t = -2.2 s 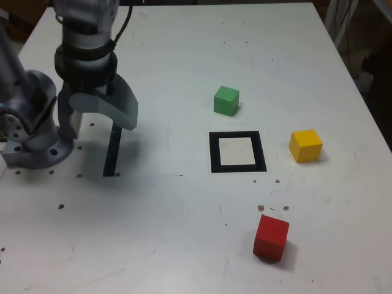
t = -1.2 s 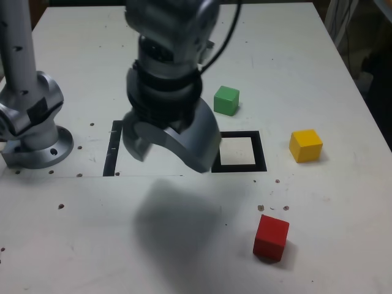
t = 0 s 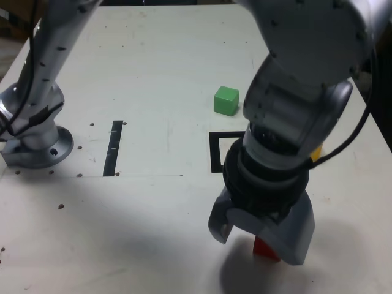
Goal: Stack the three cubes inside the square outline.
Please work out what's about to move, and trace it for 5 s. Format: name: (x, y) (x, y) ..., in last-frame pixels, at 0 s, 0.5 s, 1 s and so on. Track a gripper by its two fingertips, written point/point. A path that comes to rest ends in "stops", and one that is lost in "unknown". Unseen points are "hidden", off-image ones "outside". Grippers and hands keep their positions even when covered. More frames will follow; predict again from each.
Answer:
red cube: (271, 238) (271, 237) (270, 237) (259, 207) (246, 169) (233, 132) (238, 142) stops
gripper: (292, 259)/(232, 229) (292, 260)/(240, 234) (276, 254)/(251, 241) (263, 237)/(251, 231) (238, 153)/(227, 150) (233, 143)/(223, 142) (255, 156)/(227, 153) (271, 150)/(219, 143) (321, 123)/(261, 117) (329, 137)/(275, 130) (326, 153)/(284, 147)

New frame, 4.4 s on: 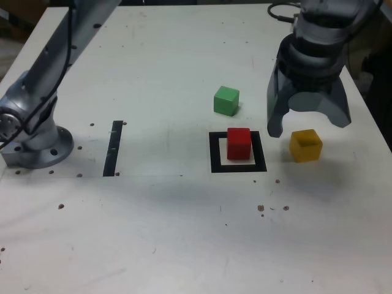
yellow cube: (306, 146) (307, 147) (309, 148) (305, 146) (278, 135) (251, 124) (236, 118) (238, 123) (238, 127) stops
gripper: (335, 132)/(278, 126) (327, 154)/(283, 147) (316, 154)/(291, 151) (314, 155)/(298, 154) (282, 111)/(267, 109) (249, 121)/(234, 118) (241, 129)/(226, 127) (245, 128)/(230, 127) (250, 135)/(228, 133) (280, 133)/(225, 128) (250, 77)/(197, 69)

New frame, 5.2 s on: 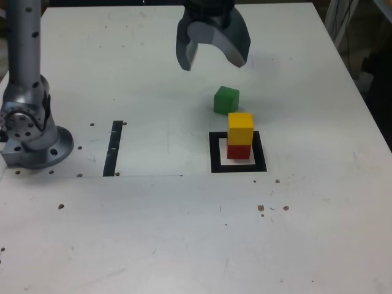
gripper: (244, 76)/(194, 63) (249, 115)/(212, 99) (234, 115)/(216, 108) (229, 105)/(219, 101) (234, 53)/(225, 51) (237, 85)/(227, 84) (236, 92)/(227, 91) (241, 103)/(228, 102) (257, 96)/(205, 84) (261, 108)/(213, 97) (253, 120)/(212, 110)

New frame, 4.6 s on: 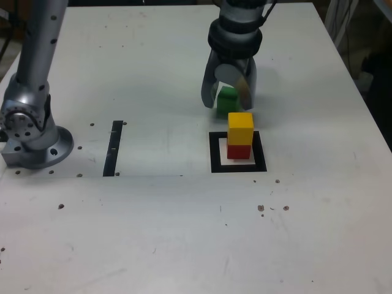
green cube: (229, 100) (228, 100) (228, 100) (227, 100) (226, 69) (233, 75) (238, 96) (240, 106) (241, 110) stops
gripper: (262, 113)/(215, 101) (251, 119)/(212, 109) (240, 112)/(217, 105) (228, 108)/(218, 105) (228, 57)/(219, 55) (234, 85)/(224, 85) (238, 106)/(228, 105) (239, 118)/(229, 117) (246, 117)/(229, 115) (273, 122)/(226, 115) (264, 88)/(205, 83)

